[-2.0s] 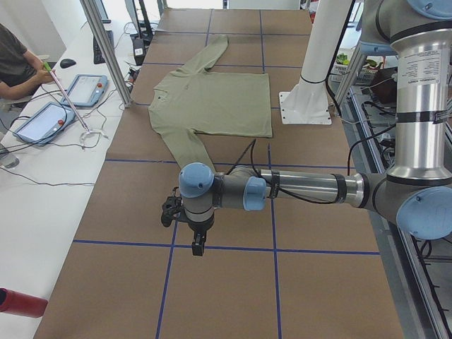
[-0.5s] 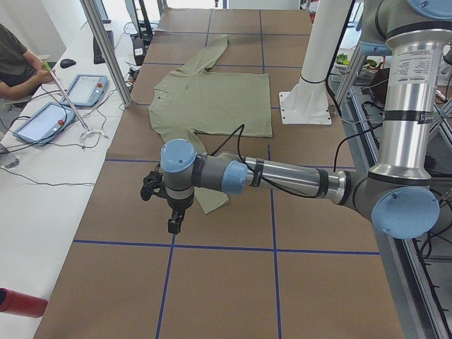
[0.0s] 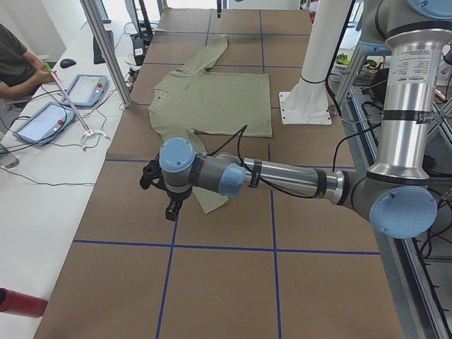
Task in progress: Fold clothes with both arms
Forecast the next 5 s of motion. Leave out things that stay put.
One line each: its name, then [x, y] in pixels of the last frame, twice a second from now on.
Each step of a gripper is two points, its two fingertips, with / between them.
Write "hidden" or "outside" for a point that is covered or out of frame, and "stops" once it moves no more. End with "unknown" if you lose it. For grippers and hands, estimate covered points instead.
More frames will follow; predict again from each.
reacher tool with green handle: [75, 107] [75, 108] [76, 108] [76, 108] [74, 110] [72, 113] stops
robot's right gripper: [219, 19]/[219, 14] [222, 28]/[220, 23] [224, 34]/[222, 29] [226, 36]/[224, 31] [226, 38]/[224, 33] [226, 39]/[224, 35] [225, 39]/[225, 36] [225, 38]/[225, 38] [225, 38]/[225, 37] [225, 39]/[224, 34] [226, 38]/[224, 33]

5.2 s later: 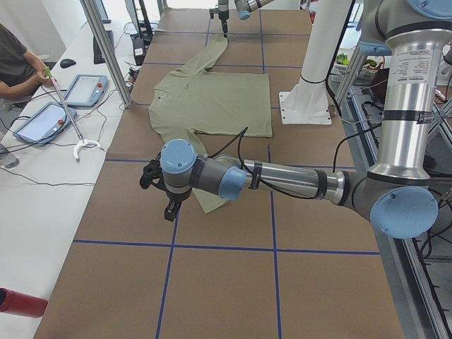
robot's right gripper: [226, 38]/[224, 33] [226, 39]/[225, 33] [226, 39]/[225, 35] [226, 38]/[225, 37] [224, 36]/[224, 36] [214, 33]/[214, 33] [197, 40]/[197, 40] [186, 49]/[186, 49] [183, 65]/[183, 65] [189, 83]/[189, 83] [195, 93]/[195, 92]

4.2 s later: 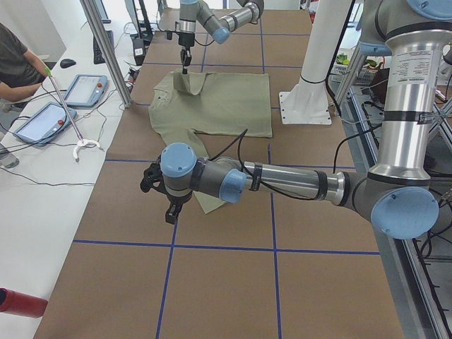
robot's left gripper: [175, 218]/[185, 195] [176, 220]/[186, 197] [175, 221]/[186, 198] [175, 222]/[185, 198] [175, 224]/[185, 201] [172, 225]/[181, 201] [174, 214]/[180, 192] [189, 202]/[192, 183] [212, 200]/[211, 182] [216, 207]/[214, 190] [214, 214]/[213, 197]
robot's right gripper: [185, 74]/[185, 74] [192, 88]/[192, 88] [195, 96]/[194, 96] [193, 109]/[193, 109] [194, 115]/[191, 111] [197, 113]/[193, 105] [203, 91]/[202, 82] [204, 61]/[204, 52] [210, 38]/[208, 30] [214, 30]/[212, 23] [214, 30]/[212, 23]

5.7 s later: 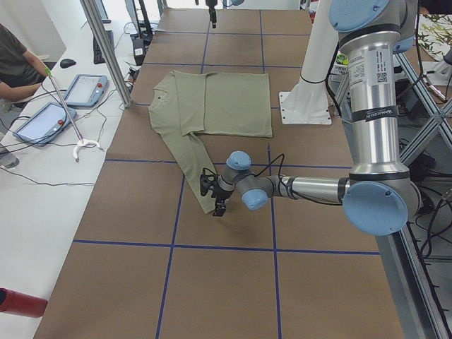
olive long-sleeve shirt: [206, 117] [206, 117] [206, 117] [206, 117] [206, 116] [206, 116] [206, 114] [206, 112] [206, 109] [208, 105] [209, 104]
robot's left gripper: [214, 215]/[213, 198] [214, 215]/[213, 198] [214, 215]/[212, 199] [213, 212]/[212, 202] [213, 210]/[212, 203] [212, 203]/[212, 201] [213, 196]/[213, 196] [212, 166]/[212, 166] [198, 122]/[198, 121] [182, 79]/[182, 78] [193, 53]/[192, 53]
robot's right gripper: [215, 29]/[212, 23] [214, 29]/[212, 22] [214, 28]/[212, 22] [214, 28]/[212, 21] [214, 28]/[212, 21] [214, 27]/[212, 21] [214, 27]/[212, 20] [215, 25]/[214, 18] [220, 20]/[218, 13] [223, 18]/[221, 11] [223, 18]/[222, 12]

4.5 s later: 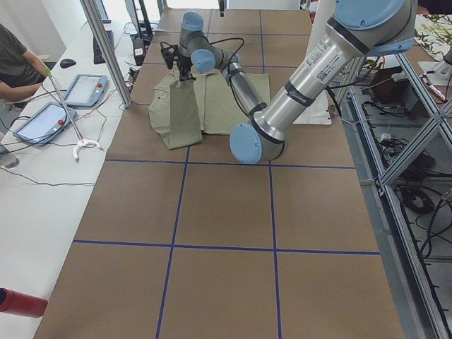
robot's left gripper: [182, 80]/[182, 79] [192, 53]/[192, 53] [198, 55]/[198, 54] [202, 58]/[202, 58] [208, 58]/[205, 54] [208, 65]/[201, 52] [216, 84]/[211, 70] [225, 100]/[224, 87] [227, 116]/[230, 103] [230, 116]/[233, 103] [232, 114]/[235, 101]
robot's right gripper: [223, 18]/[221, 11] [223, 18]/[222, 12] [223, 18]/[222, 11] [223, 18]/[222, 11] [222, 17]/[220, 11] [221, 17]/[220, 12] [220, 19]/[220, 14] [225, 31]/[225, 26] [233, 48]/[235, 43] [247, 66]/[249, 60] [259, 76]/[262, 69]

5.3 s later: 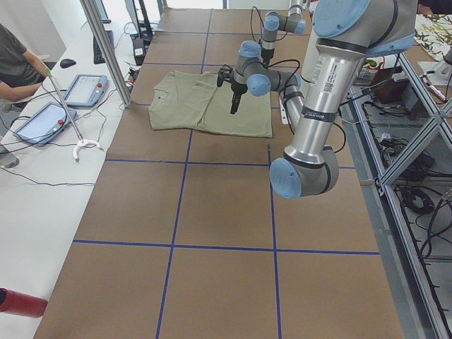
robot's left gripper: [232, 114]/[235, 100] [234, 112]/[236, 98] [234, 110]/[237, 96] [234, 109]/[237, 95] [234, 109]/[237, 95] [234, 108]/[237, 94] [234, 108]/[237, 94] [234, 109]/[237, 95] [254, 118]/[252, 105] [267, 130]/[263, 118] [268, 135]/[264, 125]
robot's right gripper: [263, 79]/[266, 71] [265, 81]/[268, 73] [265, 79]/[268, 71] [265, 80]/[268, 72] [266, 80]/[268, 74] [266, 79]/[268, 76] [267, 78]/[267, 76] [265, 76]/[265, 75] [261, 72]/[261, 72] [259, 69]/[259, 69] [258, 69]/[258, 69]

